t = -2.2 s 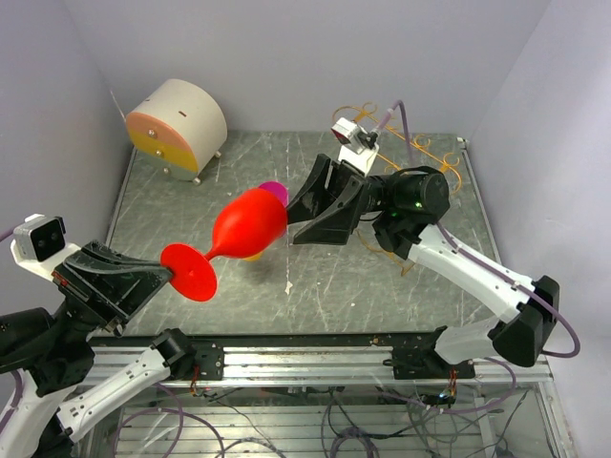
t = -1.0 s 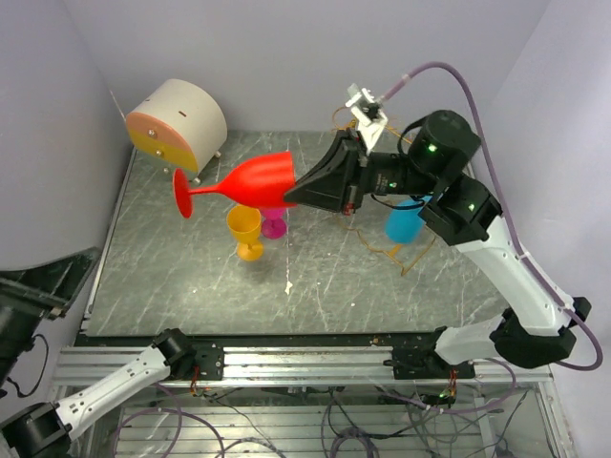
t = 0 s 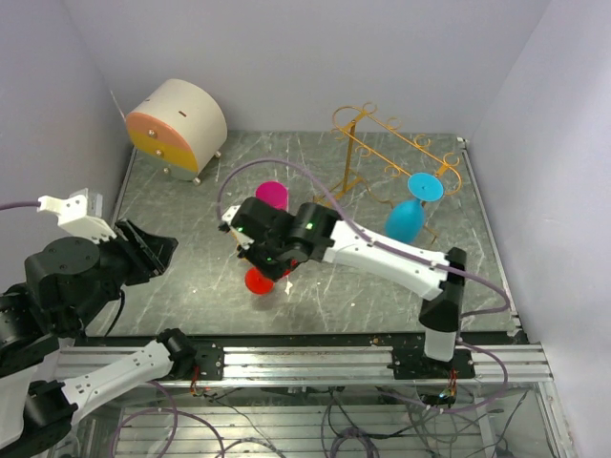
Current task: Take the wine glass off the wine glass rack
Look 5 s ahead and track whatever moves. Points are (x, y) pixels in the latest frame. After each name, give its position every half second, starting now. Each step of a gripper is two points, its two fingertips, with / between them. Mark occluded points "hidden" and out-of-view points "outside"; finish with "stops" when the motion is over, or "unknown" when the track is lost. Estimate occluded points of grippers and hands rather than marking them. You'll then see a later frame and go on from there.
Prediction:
red wine glass: (273, 262) (254, 263) (240, 264) stops
robot's left gripper: (158, 244)/(174, 239) (151, 252)/(165, 248) (150, 254)/(164, 250) (154, 253)/(169, 249) (230, 228)/(244, 226) (330, 199)/(340, 195) (381, 180)/(391, 177) (398, 185)/(408, 182) (402, 191)/(413, 187) stops
robot's right gripper: (266, 275)/(267, 273) (244, 275)/(245, 273) (238, 275)/(243, 268) (238, 257)/(245, 249) (315, 214)/(330, 207) (391, 189)/(411, 190) (433, 176)/(454, 183) (454, 172)/(475, 180) (459, 173)/(480, 181) stops

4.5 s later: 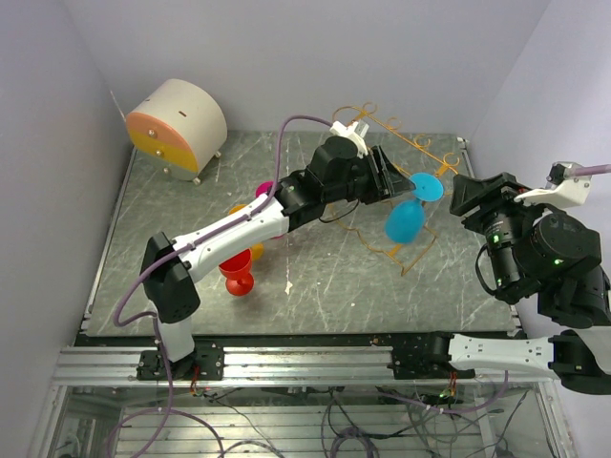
blue wine glass: (412, 209) (412, 209) (412, 209) (410, 202) (406, 203) (400, 210) (363, 217) (303, 233) (240, 250) (197, 263) (199, 267)
robot's left gripper: (401, 192)/(413, 188) (404, 190)/(416, 186) (409, 187)/(417, 185) (417, 181)/(417, 181) (413, 184)/(413, 184) (406, 188)/(406, 188) (360, 199)/(360, 199) (199, 227)/(199, 227) (145, 263)/(145, 263) (122, 290)/(122, 290) (110, 300)/(110, 300)
robot's right gripper: (458, 174)/(479, 182) (460, 175)/(480, 183) (460, 177)/(479, 184) (457, 178)/(476, 185) (457, 177)/(476, 184) (454, 177)/(473, 184) (427, 177)/(446, 181) (312, 207)/(328, 195) (275, 268)/(276, 226) (270, 272)/(263, 226) (258, 282)/(245, 243)

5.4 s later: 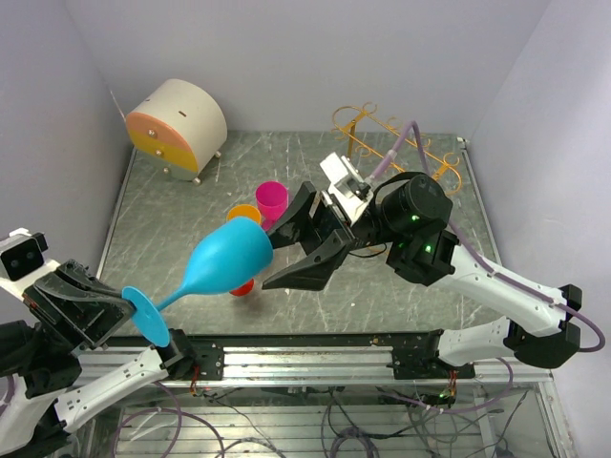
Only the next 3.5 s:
blue wine glass: (211, 269) (235, 264) (275, 240) (310, 222) (293, 246) (274, 260) (264, 263) (264, 263)
robot's left gripper: (135, 296)/(135, 296) (152, 269)/(136, 282) (128, 245)/(130, 242) (154, 244)/(168, 239) (161, 252)/(176, 248) (160, 258)/(175, 254) (162, 260)/(180, 256) (165, 259)/(183, 255)
robot's right gripper: (262, 283)/(248, 251) (276, 277)/(274, 274) (282, 217)/(283, 215) (305, 235)/(307, 233) (290, 266)/(292, 264) (273, 271)/(275, 269) (261, 261)/(273, 248) (297, 249)/(320, 232)

